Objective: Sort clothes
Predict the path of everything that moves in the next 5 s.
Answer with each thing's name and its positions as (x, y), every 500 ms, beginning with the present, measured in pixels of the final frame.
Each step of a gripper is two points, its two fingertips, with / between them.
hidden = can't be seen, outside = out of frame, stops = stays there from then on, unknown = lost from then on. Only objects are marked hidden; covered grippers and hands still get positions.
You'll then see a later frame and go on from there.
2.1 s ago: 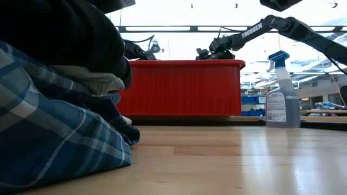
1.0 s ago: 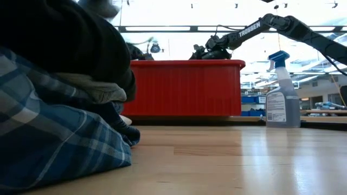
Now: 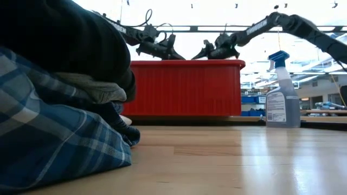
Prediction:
dark gray garment: hidden hidden (186, 70) (187, 60) (185, 56) (184, 51) (182, 43) (165, 31) (140, 20) (122, 11) hidden
robot's left gripper: (183, 61)/(183, 60) (185, 45)/(185, 45) (186, 46)/(186, 45) (183, 28)/(183, 28) (180, 24)/(180, 23) (177, 28)/(177, 26) (176, 14)/(176, 14) (168, 1)/outside outside outside outside
robot's right gripper: (191, 57)/(193, 66) (191, 47)/(195, 52) (182, 51)/(190, 55) (186, 59)/(196, 61) (187, 56)/(190, 57) (191, 50)/(191, 50) (190, 31)/(190, 32) (174, 14)/(175, 15) outside outside outside

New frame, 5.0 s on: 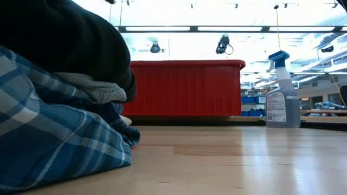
dark gray garment: hidden hidden (66, 2) (68, 3) hidden hidden (114, 3) (116, 9) (130, 35) (133, 41) (133, 41)
black sweater: (64, 44) (64, 44) (64, 44) (65, 44) (67, 42) (70, 40) (72, 41) stops
light gray garment: (90, 87) (90, 87) (90, 87) (92, 88) (98, 88) (103, 89) (107, 92) stops
blue plaid garment: (54, 127) (54, 127) (54, 127) (57, 127) (62, 129) (68, 130) stops
robot's left gripper: outside outside outside outside outside (91, 6)/(89, 4) outside outside outside outside (23, 3)/outside

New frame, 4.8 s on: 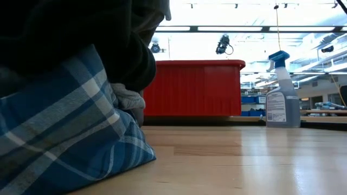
dark gray garment: (133, 41) (133, 41) (133, 41) (133, 41) (132, 40) (127, 38) (122, 39) (125, 41) (128, 42) (135, 44) (140, 46)
light gray garment: (107, 94) (107, 94) (107, 94) (107, 94) (107, 93) (105, 90) (103, 89) (104, 92) (105, 93) (107, 98) (109, 102)
robot's left gripper: outside (11, 8)/outside outside outside outside outside outside outside outside outside outside
robot's right gripper: outside outside outside outside outside outside/(103, 5) outside/(125, 22) outside outside/(90, 14) (114, 15)/(137, 43) outside

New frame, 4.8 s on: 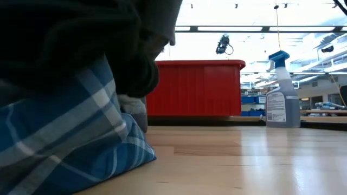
dark gray garment: (140, 46) (140, 46) (141, 46) (141, 46) (141, 46) (128, 48) (134, 53) (137, 54) (136, 54) (136, 58) (136, 61)
black sweater: (75, 46) (75, 47) (75, 47) (75, 47) (75, 47) (69, 40) (70, 46) (70, 47) (70, 46) stops
light gray garment: (109, 101) (109, 102) (109, 102) (109, 102) (109, 102) (106, 92) (106, 99) (106, 101) (106, 100) (103, 98) (102, 97)
blue plaid garment: (72, 134) (72, 135) (72, 135) (72, 135) (72, 135) (68, 129) (65, 132) (64, 132) (64, 132) (60, 129) (57, 127)
robot's left gripper: outside outside outside outside outside (71, 35)/(64, 5) (57, 32)/outside outside outside outside outside
robot's right gripper: outside/(149, 5) outside/(176, 12) (204, 43)/(204, 50) outside/(216, 6) outside/(216, 13) (161, 24)/(164, 55) outside outside/(163, 13) (156, 59)/(169, 79) (174, 41)/(187, 68) (191, 17)/(198, 55)

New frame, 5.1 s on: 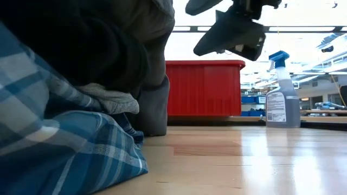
dark gray garment: (136, 61) (127, 64) (127, 61) (125, 62) (126, 63) (128, 64) (128, 63) (125, 61) (119, 60) stops
black sweater: (70, 43) (59, 41) (60, 41) (59, 38) (59, 40) (59, 41) (59, 41) (59, 38) stops
light gray garment: (102, 97) (85, 86) (79, 83) (77, 79) (78, 82) (80, 85) (79, 84) (76, 79) (79, 81) stops
blue plaid garment: (57, 127) (54, 133) stops
robot's left gripper: outside outside (1, 38)/outside (7, 35)/outside outside outside outside outside outside outside outside
robot's right gripper: (186, 18)/(194, 54) (124, 11)/(138, 49) outside outside outside outside/(132, 28) (158, 25)/(162, 59) outside outside outside outside

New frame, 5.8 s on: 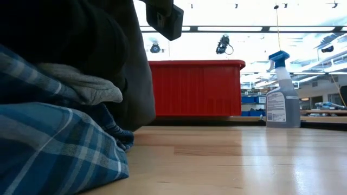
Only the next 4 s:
dark gray garment: (120, 61) (121, 62) (121, 62) (134, 51) (147, 40) (146, 28) (137, 16) (133, 9) (113, 4)
black sweater: (61, 39) (65, 41) (69, 42) (68, 41) (66, 40) stops
light gray garment: (81, 84) (91, 89) (96, 91) (85, 86) (75, 82) (70, 80) stops
robot's left gripper: outside (71, 20)/outside (81, 21)/outside outside outside outside outside outside outside
robot's right gripper: outside outside outside outside outside outside/(39, 16) outside outside outside/(130, 12)

